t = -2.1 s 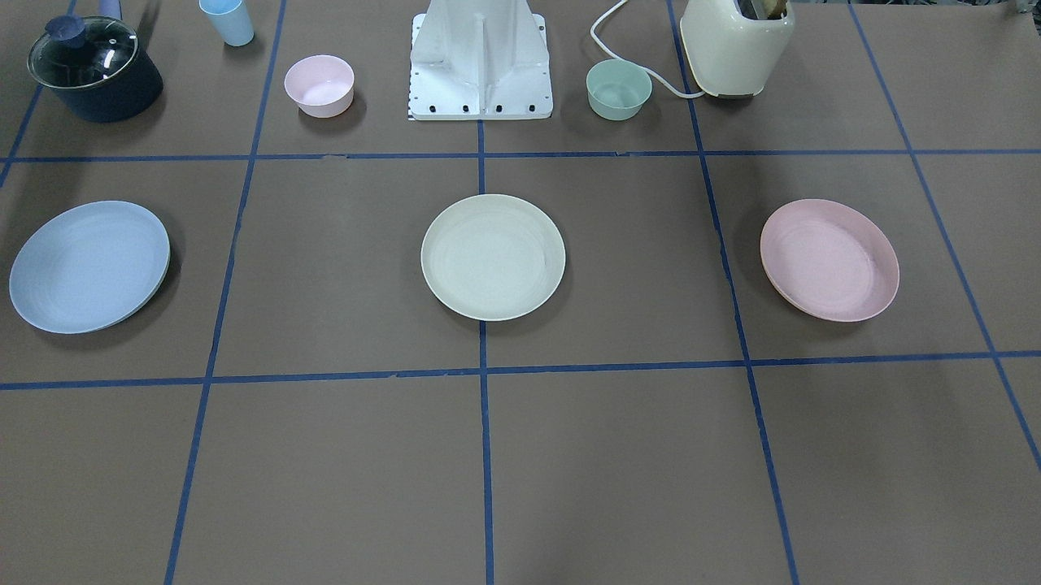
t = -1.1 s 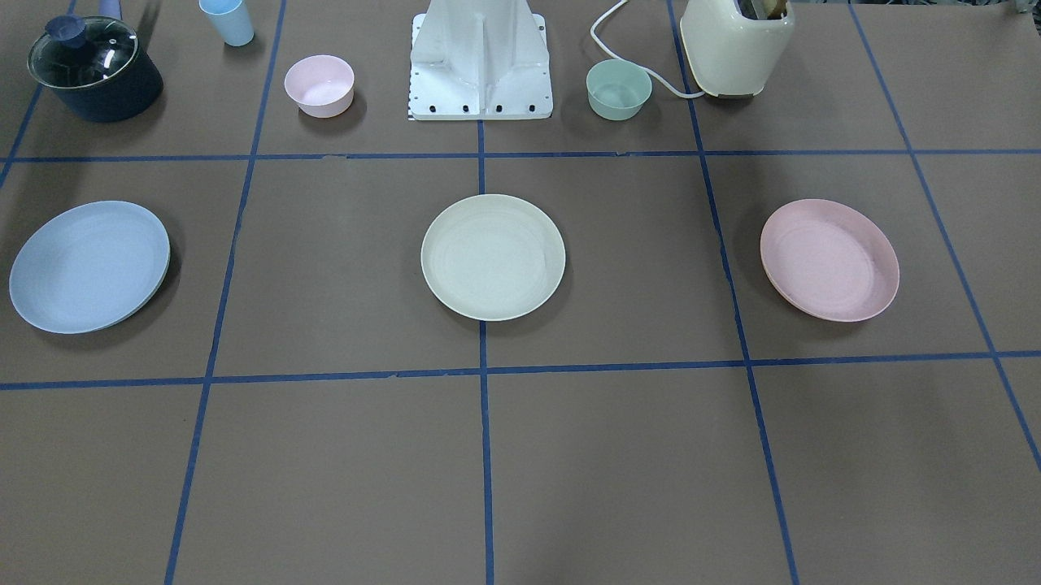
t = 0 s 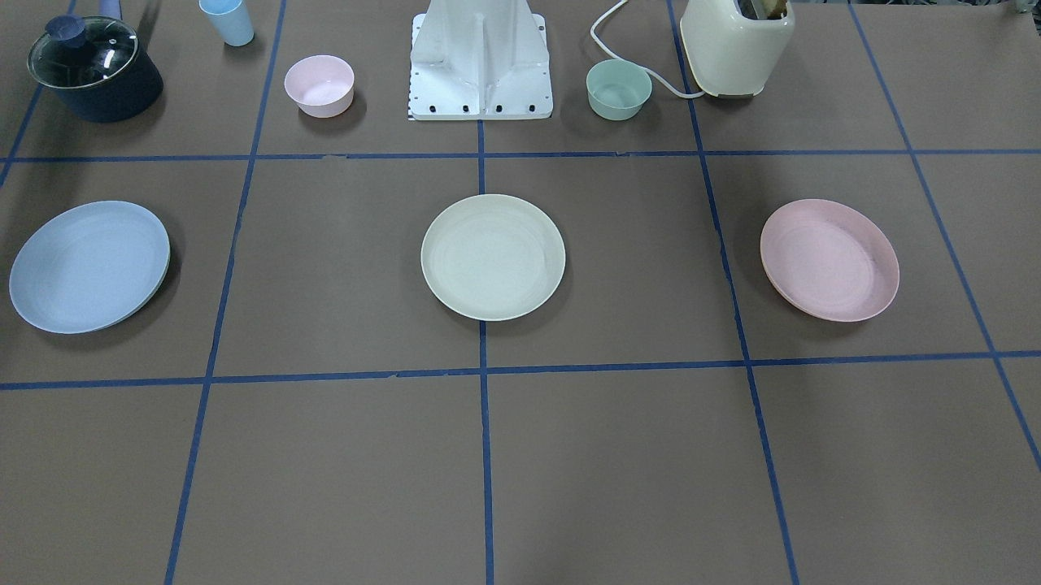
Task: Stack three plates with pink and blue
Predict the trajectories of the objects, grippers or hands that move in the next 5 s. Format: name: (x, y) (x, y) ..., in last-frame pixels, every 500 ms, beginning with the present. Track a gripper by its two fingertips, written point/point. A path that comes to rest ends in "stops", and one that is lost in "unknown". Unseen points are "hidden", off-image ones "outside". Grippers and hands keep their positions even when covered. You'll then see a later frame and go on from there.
pink plate: (830, 260) (830, 260) (827, 259) (824, 259) (821, 258) (823, 257) (738, 246) (644, 235) (549, 224) (500, 234) (488, 246)
robot's left gripper: outside outside/(1010, 222) (988, 267)/(931, 244) (931, 277)/(881, 261) (891, 278)/(876, 273) (885, 276)/(882, 275) (859, 264)/(857, 263) (805, 247)/(803, 246) (637, 238)/(635, 237) (563, 240)/(560, 240) (567, 252)/(558, 251)

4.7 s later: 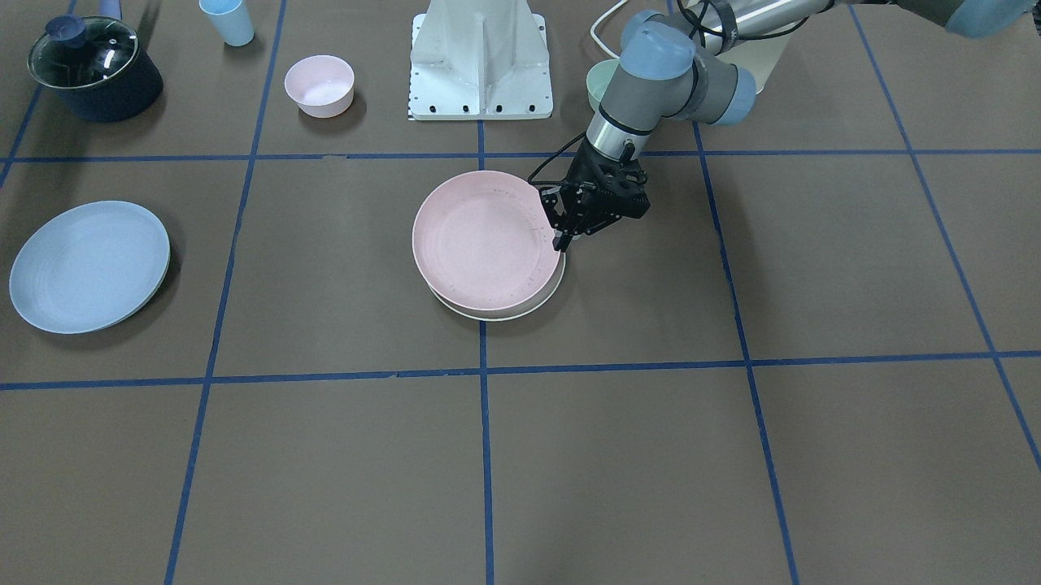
blue plate: (89, 267) (89, 267) (89, 267) (89, 267) (89, 267) (88, 265) (98, 253) (141, 252) (227, 255) (379, 253) (480, 252)
robot's left gripper: (561, 247)/(559, 247) (580, 254)/(554, 247) (692, 266)/(637, 240) (804, 271)/(745, 240) (822, 271)/(762, 240) stops
robot's right gripper: outside outside outside outside (23, 240)/outside (44, 249)/outside (41, 260)/(28, 262) (61, 262)/(56, 263) (159, 266)/(157, 267) (357, 266)/(355, 267) (422, 250)/(420, 250)

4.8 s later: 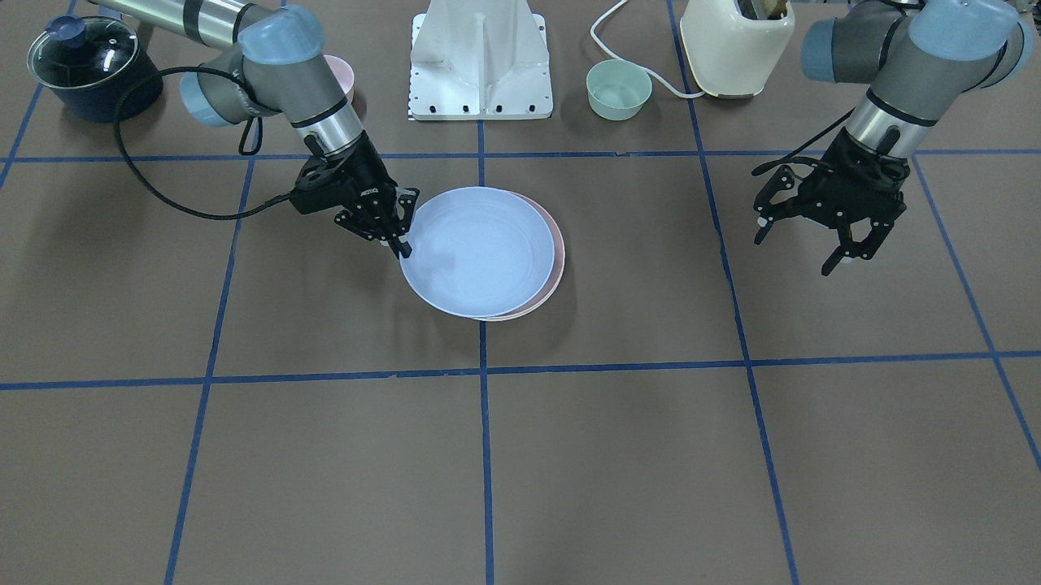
robot's left gripper: (821, 271)/(760, 242) (821, 271)/(760, 242) (822, 272)/(761, 243) (865, 285)/(803, 263) (999, 281)/(931, 260) outside outside outside stops
robot's right gripper: (407, 254)/(404, 255) (437, 247)/(427, 249) (423, 242)/(377, 245) (317, 246)/(250, 251) (118, 247)/(42, 261) outside outside outside outside stops

